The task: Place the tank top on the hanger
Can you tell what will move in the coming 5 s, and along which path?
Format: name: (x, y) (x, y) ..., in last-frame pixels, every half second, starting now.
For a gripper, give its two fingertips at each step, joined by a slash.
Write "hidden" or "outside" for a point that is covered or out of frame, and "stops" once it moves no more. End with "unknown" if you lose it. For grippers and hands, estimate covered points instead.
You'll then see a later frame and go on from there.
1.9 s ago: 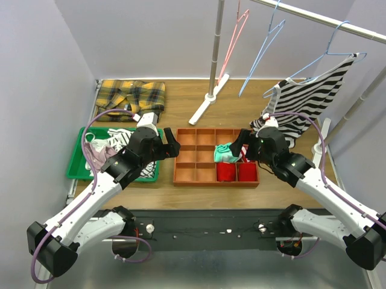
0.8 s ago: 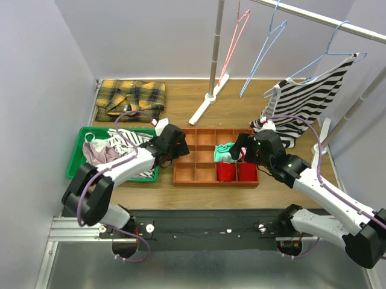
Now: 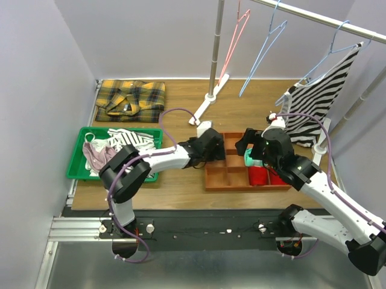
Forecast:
orange compartment tray with socks: (247, 161) (267, 163) (271, 163) stops
white thin-striped tank top: (133, 151) (133, 151) (133, 151) (134, 151) (134, 152) (142, 131) (162, 143) (177, 163) (180, 165) (180, 165) (177, 164)
robot's left gripper: (205, 155)/(222, 154) (227, 157)/(244, 157) (217, 158)/(235, 158) (126, 148)/(141, 135) (121, 150)/(121, 150) (135, 96)/(135, 96) (188, 116)/(188, 116) (178, 156)/(187, 156) (205, 149)/(214, 152) (212, 148)/(220, 153) (191, 139)/(191, 139)
robot's right gripper: (237, 143)/(256, 146) (240, 146)/(260, 148) (240, 146)/(260, 148) (234, 148)/(253, 150) (230, 149)/(249, 150) (229, 140)/(248, 141) (233, 130)/(252, 131) (224, 157)/(242, 158) (235, 148)/(252, 151) (239, 156)/(257, 159) (223, 169)/(240, 168)

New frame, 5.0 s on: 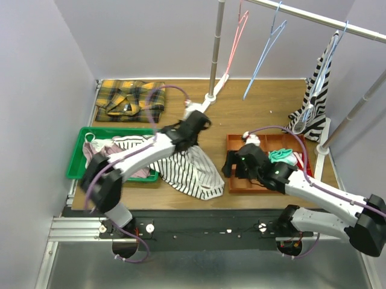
white thin-striped tank top: (177, 164) (170, 158) (170, 157) (170, 149) (168, 127) (170, 99) (187, 98) (196, 110) (198, 146) (200, 159) (200, 160)
robot's left gripper: (191, 139)/(191, 139) (162, 134)/(162, 134) (158, 133)/(158, 133) (155, 132)/(155, 132) (139, 92)/(139, 92) (138, 40)/(138, 40) (145, 45)/(145, 45) (151, 52)/(151, 52) (168, 133)/(168, 133) (170, 138)/(180, 138) (220, 75)/(231, 80)
robot's right gripper: (223, 169)/(240, 168) (207, 174)/(225, 172) (209, 157)/(217, 157) (211, 156)/(211, 156) (208, 125)/(208, 125) (210, 67)/(210, 67) (229, 49)/(229, 49) (226, 71)/(226, 71) (232, 147)/(232, 147) (230, 164)/(241, 166) (234, 159)/(248, 161)

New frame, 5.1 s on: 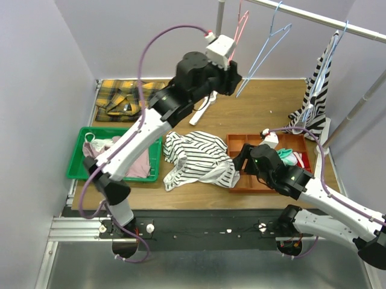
light blue wire hanger: (265, 48) (265, 48) (267, 47) (264, 47) (255, 54) (214, 97) (185, 140) (185, 163) (189, 167) stops
robot's left gripper: (230, 70)/(241, 76) (245, 66)/(254, 72) (249, 68)/(249, 68) (250, 62)/(250, 62) (238, 70)/(238, 70) (192, 118)/(192, 118) (166, 156)/(166, 156) (163, 176)/(163, 176) (170, 178)/(170, 178) stops
robot's right gripper: (234, 159)/(249, 162) (233, 160)/(248, 162) (232, 162)/(246, 164) (231, 162)/(246, 164) (231, 162)/(246, 164) (234, 162)/(248, 163) (231, 162)/(242, 163) (228, 164)/(236, 164) (228, 164)/(234, 164) (229, 165)/(230, 165) (226, 157)/(226, 157)

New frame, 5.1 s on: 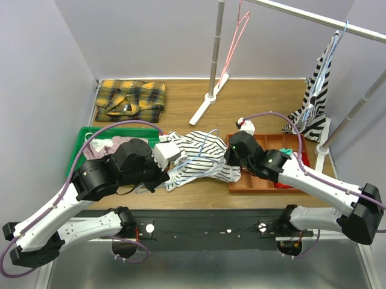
light blue wire hanger: (190, 166) (196, 159) (215, 157) (225, 158) (228, 158) (229, 158) (229, 158) (229, 158) (230, 158) (230, 157) (231, 154)
robot's left gripper: (170, 178)/(170, 178) (178, 173)/(178, 173) (200, 170)/(200, 170) (212, 172)/(212, 172) (214, 171)/(214, 171) (216, 172)/(216, 172) (208, 166)/(219, 174) (184, 164)/(192, 165) (186, 176)/(192, 177) (193, 180)/(194, 181) (188, 164)/(188, 164)
robot's right gripper: (225, 155)/(225, 155) (229, 146)/(229, 146) (236, 147)/(236, 147) (237, 148)/(241, 148) (230, 144)/(241, 142) (231, 138)/(234, 138) (236, 137)/(236, 137) (236, 137)/(236, 137) (237, 138)/(237, 138) (237, 138)/(237, 138) (242, 134)/(242, 134)

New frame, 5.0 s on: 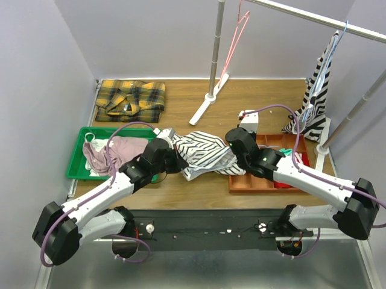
white thin-striped tank top: (203, 155) (203, 153) (203, 147) (199, 136) (201, 127) (203, 125) (203, 129) (203, 129) (204, 129) (204, 127) (206, 120)
light blue wire hanger: (231, 154) (228, 148) (222, 134) (217, 111) (217, 92) (216, 87) (215, 95) (215, 97) (215, 98) (211, 96) (207, 86)
robot's left gripper: (188, 164)/(188, 164) (184, 156)/(184, 156) (184, 136)/(184, 136) (182, 101)/(183, 100) (160, 78)/(174, 77) (167, 92)/(182, 100) (170, 107)/(181, 118) (179, 111)/(187, 121) (189, 118)/(189, 118) (187, 120)/(187, 120) (184, 115)/(184, 115)
robot's right gripper: (242, 134)/(242, 134) (245, 132)/(245, 132) (230, 113)/(230, 113) (221, 87)/(221, 87) (225, 65)/(225, 65) (221, 59)/(221, 59) (214, 70)/(214, 70) (215, 73)/(215, 73) (216, 73)/(216, 73) (207, 77)/(224, 73) (213, 85)/(240, 81)

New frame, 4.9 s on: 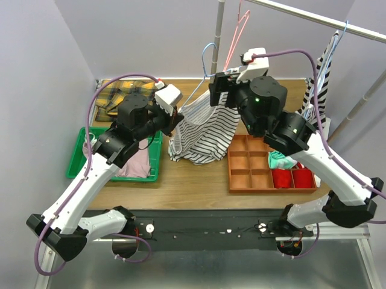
white thin-striped tank top: (206, 122) (205, 111) (209, 105) (223, 83) (238, 73) (239, 86) (243, 88) (252, 85) (255, 83) (261, 79) (265, 82)
light blue wire hanger: (207, 89) (206, 66) (215, 58) (232, 36) (246, 32) (245, 47) (249, 50) (258, 50) (265, 45) (275, 41) (284, 42)
robot's left gripper: (184, 116)/(184, 116) (183, 98)/(183, 98) (192, 90)/(192, 90) (206, 72)/(206, 72) (220, 68)/(220, 68) (216, 81)/(216, 81) (221, 85)/(221, 85) (233, 86)/(233, 86) (240, 80)/(240, 80) (250, 73)/(250, 73) (257, 78)/(257, 78)
robot's right gripper: (210, 84)/(237, 80) (237, 96)/(262, 96) (231, 116)/(255, 117) (221, 142)/(238, 141) (197, 135)/(210, 135) (206, 123)/(218, 125) (215, 117)/(227, 120) (235, 99)/(246, 105) (233, 117)/(244, 123) (228, 123)/(239, 127) (227, 131)/(239, 134)

